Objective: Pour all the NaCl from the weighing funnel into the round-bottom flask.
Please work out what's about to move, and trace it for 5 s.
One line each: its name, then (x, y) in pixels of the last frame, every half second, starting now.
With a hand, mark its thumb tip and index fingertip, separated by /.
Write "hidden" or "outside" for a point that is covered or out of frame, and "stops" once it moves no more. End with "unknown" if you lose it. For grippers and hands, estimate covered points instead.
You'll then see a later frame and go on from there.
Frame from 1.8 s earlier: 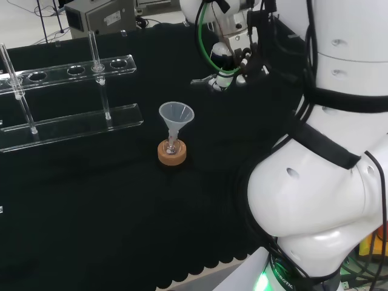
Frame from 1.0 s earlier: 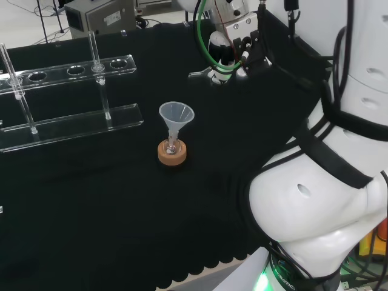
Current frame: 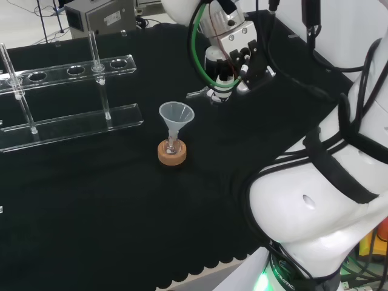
glass weighing funnel: (204, 92) (201, 97) (201, 97) (200, 98) (199, 97) stops
robot hand: (216, 101)/(211, 93) (212, 105)/(206, 98) (211, 104)/(206, 98) (210, 104)/(205, 98) (209, 104)/(204, 97) (207, 104)/(203, 97) (206, 104)/(202, 97) (204, 104)/(200, 97) stops

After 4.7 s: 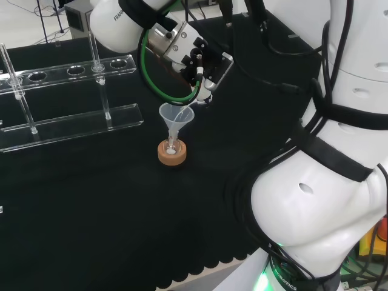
robot hand: (202, 103)/(199, 96) (202, 103)/(199, 96) (202, 103)/(199, 96) (201, 102)/(198, 96) (199, 102)/(197, 95) (199, 101)/(196, 94) (198, 99)/(196, 93) stops

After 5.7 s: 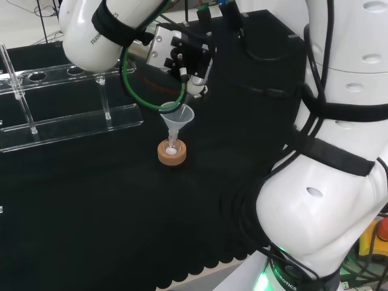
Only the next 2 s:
glass weighing funnel: (192, 93) (197, 92) (204, 86) (211, 81) (207, 83)
robot hand: (198, 96)/(195, 90) (203, 95)/(200, 89) (212, 90)/(208, 84) (220, 85)/(216, 79) (216, 88)/(211, 81)

